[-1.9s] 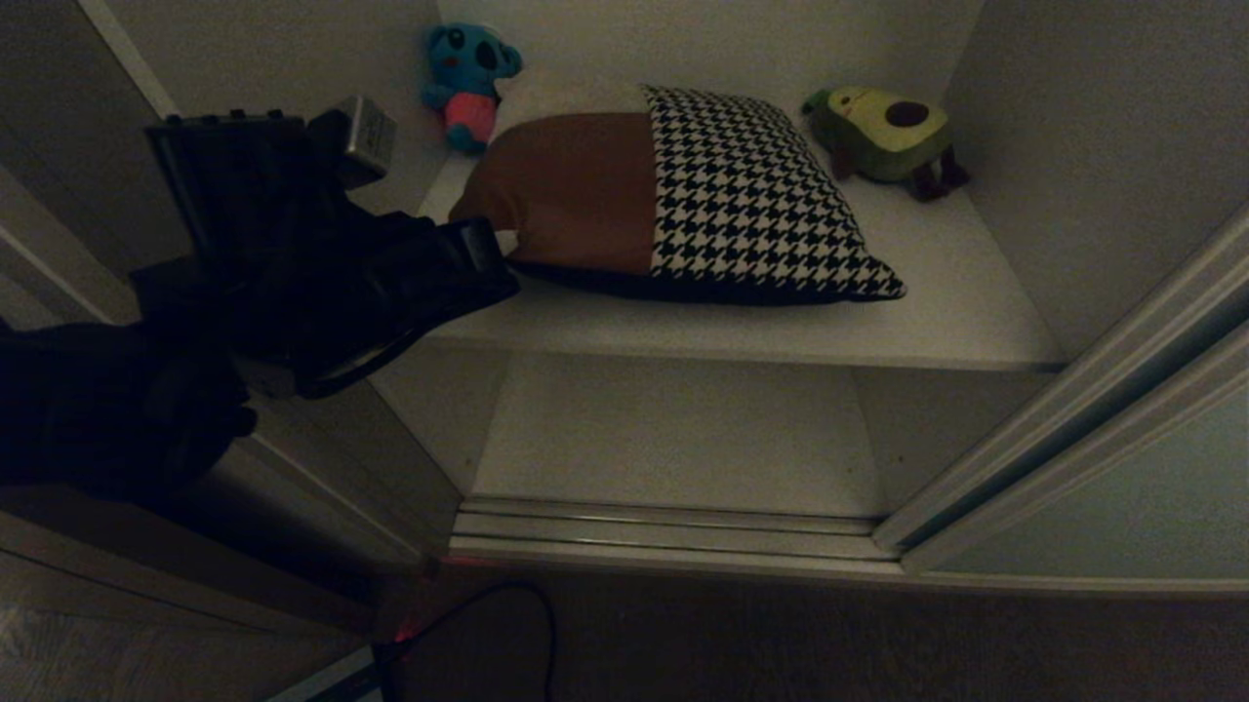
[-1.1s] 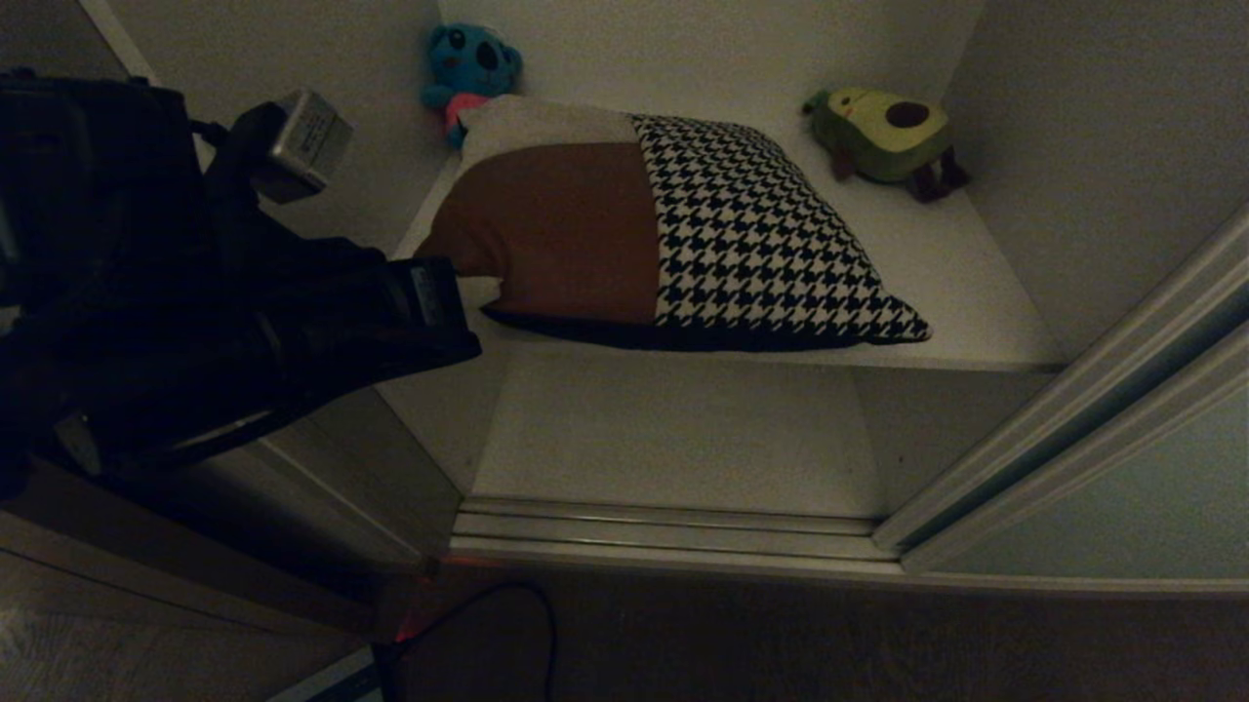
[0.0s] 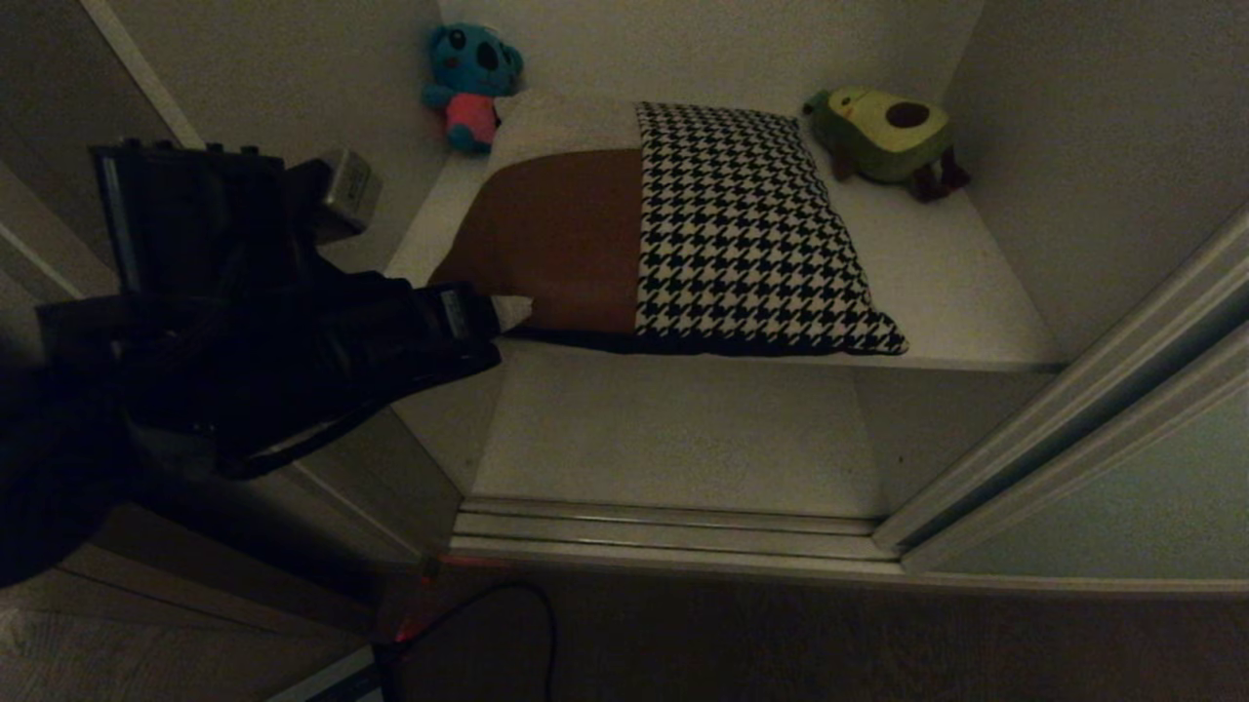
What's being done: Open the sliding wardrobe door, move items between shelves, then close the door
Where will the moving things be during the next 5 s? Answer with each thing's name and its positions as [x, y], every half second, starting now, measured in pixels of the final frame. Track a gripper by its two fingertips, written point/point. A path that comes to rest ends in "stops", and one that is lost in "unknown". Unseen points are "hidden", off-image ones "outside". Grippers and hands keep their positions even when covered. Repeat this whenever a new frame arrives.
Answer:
brown and houndstooth cushion with black back: [660, 232] [660, 233] [660, 233] [661, 233] [667, 231] [678, 230] [672, 242] [623, 266] [552, 293] [503, 310] [470, 321]
black robot gripper: [531, 308]/[505, 347] [529, 304]/[505, 346] [527, 300]/[504, 344] [527, 294]/[506, 342] [537, 280]/[521, 334] [538, 295]/[529, 325] [521, 306]/[516, 323] [449, 311]/[446, 331] [346, 320]/[343, 342] [277, 332]/[277, 356] [231, 346]/[234, 370]

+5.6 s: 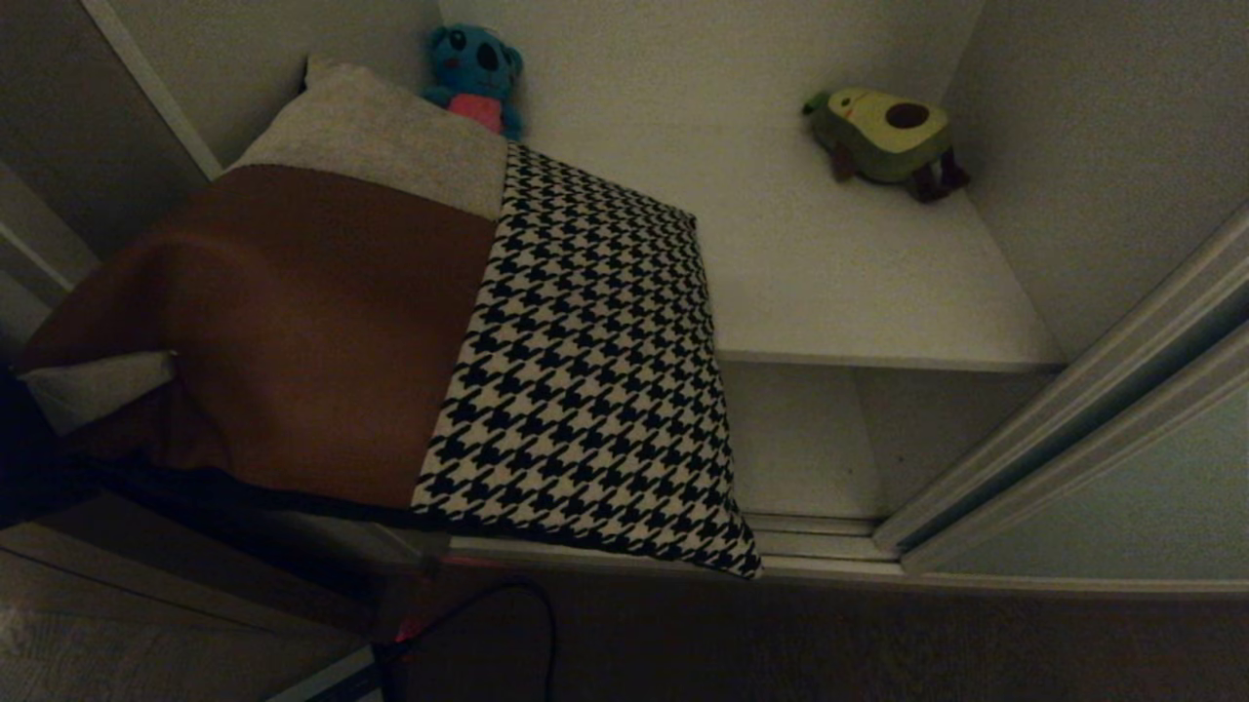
brown and houndstooth cushion with black back: [429, 333] [429, 339] [420, 346] [393, 355] [359, 368] [323, 389] [260, 513] [190, 635] [198, 611] [209, 615] [219, 629]
black robot gripper: [176, 363]/[183, 388] [177, 379]/[185, 404] [173, 401]/[181, 426] [144, 420]/[152, 445] [79, 433]/[86, 459] [18, 445]/[25, 472] outside outside outside outside outside

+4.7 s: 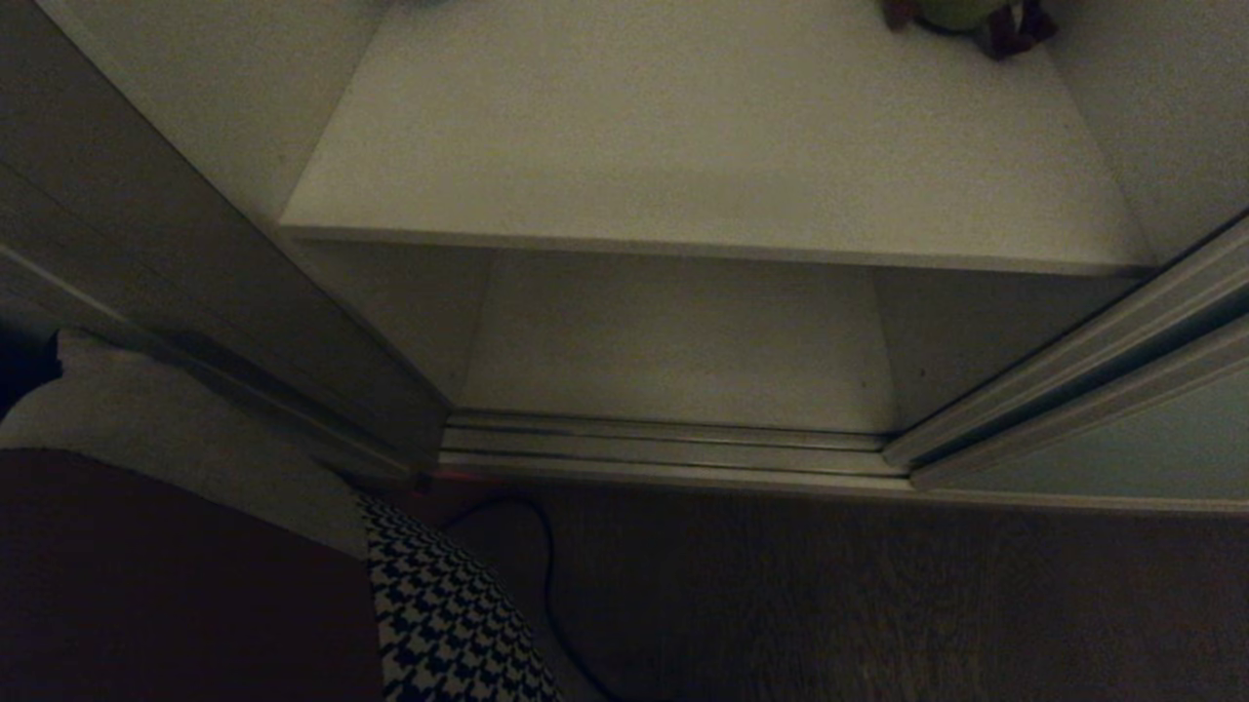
brown and houndstooth cushion with black back: [211, 624] [224, 631] [247, 637] [264, 639] [286, 631] [319, 603] [395, 532] [432, 393] [463, 387] [495, 381] [503, 424]
black robot gripper: outside outside outside outside outside outside [251, 450]/[245, 433] [263, 269]/[257, 257] [369, 262]/[363, 251] [475, 256]/[469, 244] [458, 330]/[452, 318]

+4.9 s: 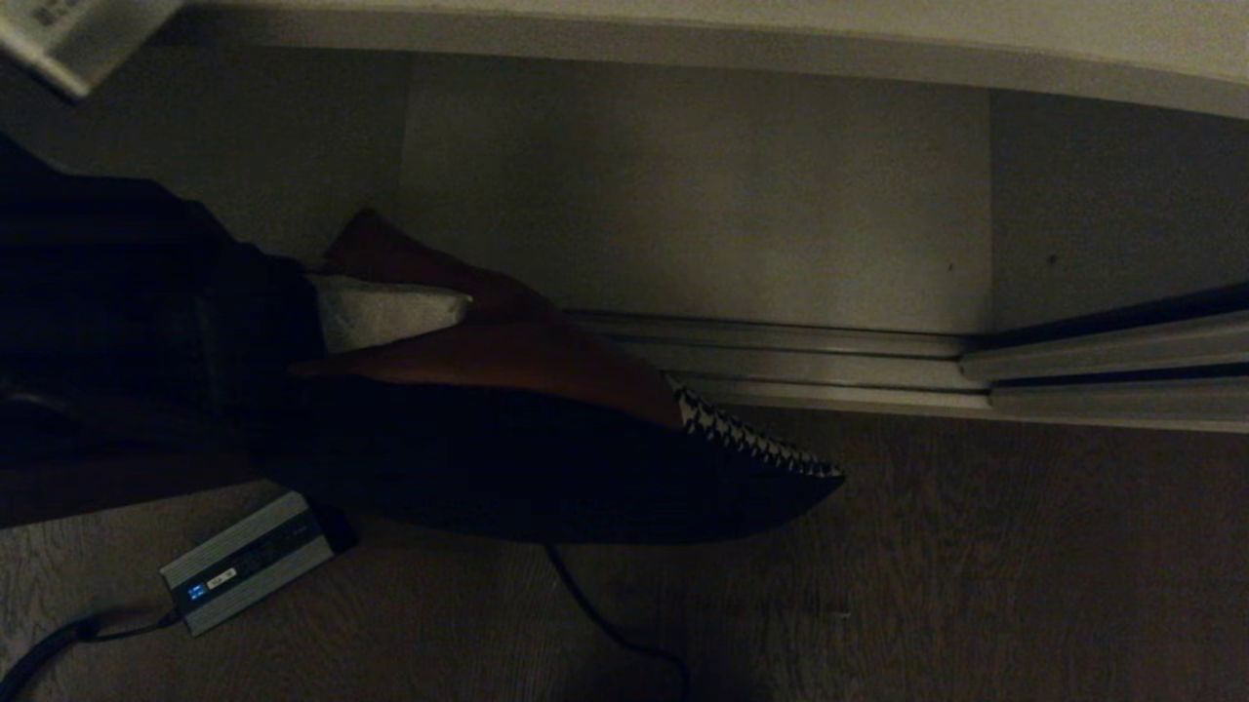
brown and houndstooth cushion with black back: [507, 404] [479, 552] [498, 585] [534, 544] [553, 504] [556, 451] [550, 433] [547, 389] [554, 337] [567, 294] [581, 266]
black robot gripper: [470, 304]/[465, 293] [391, 493]/[381, 472] [461, 603]/[416, 509] [554, 523]/[534, 484] [618, 459]/[607, 439] [659, 374]/[646, 362] [687, 335]/[671, 330] [664, 254]/[649, 250] [634, 167]/[618, 167] [621, 111]/[605, 111] [621, 94]/[605, 93]

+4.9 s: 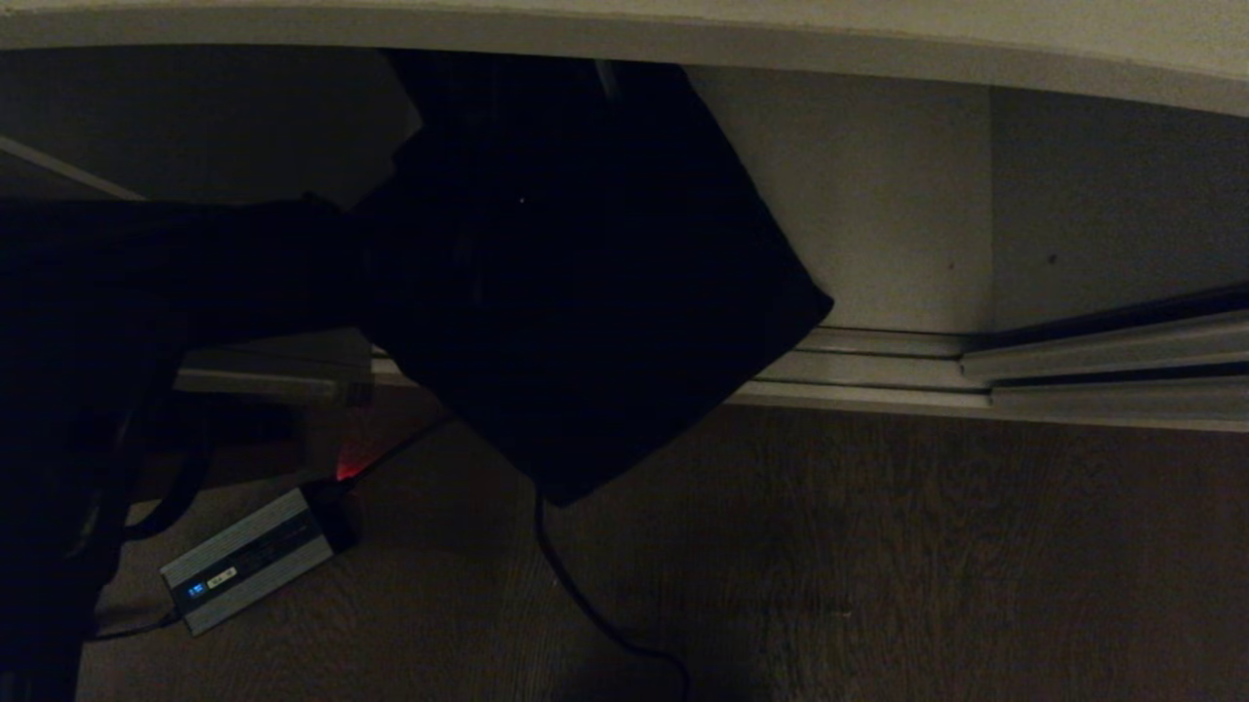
brown and houndstooth cushion with black back: [580, 265] [587, 269] [595, 272] [601, 275] [601, 275] [602, 275] [604, 272] [606, 270] [605, 241] [603, 215] [603, 213]
black robot gripper: [621, 94]/[605, 94] [622, 94]/[604, 92] [623, 94]/[602, 91] [630, 100]/[590, 81] [652, 140]/[573, 81] [651, 201]/[583, 136] [664, 250]/[608, 180] [677, 299]/[634, 225] [685, 268]/[640, 192] [673, 172]/[610, 103] [674, 198]/[607, 114]

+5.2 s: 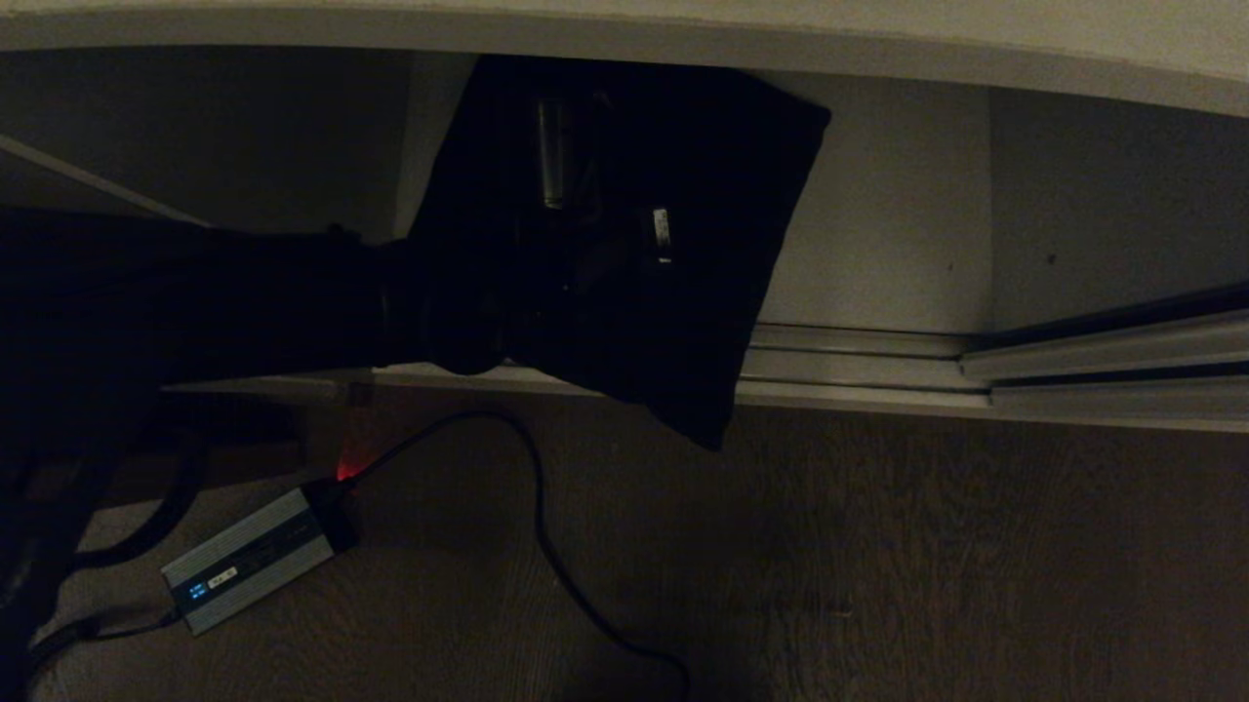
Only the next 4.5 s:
brown and houndstooth cushion with black back: [603, 213] [603, 213] [598, 200] [589, 176] [588, 167] stops
black robot gripper: [679, 232]/[615, 136] [684, 324]/[650, 230] [693, 345]/[665, 271] [705, 301]/[670, 236] [687, 316]/[656, 240] [643, 351]/[613, 257] [490, 470]/[459, 322] [227, 594]/[188, 434] outside outside

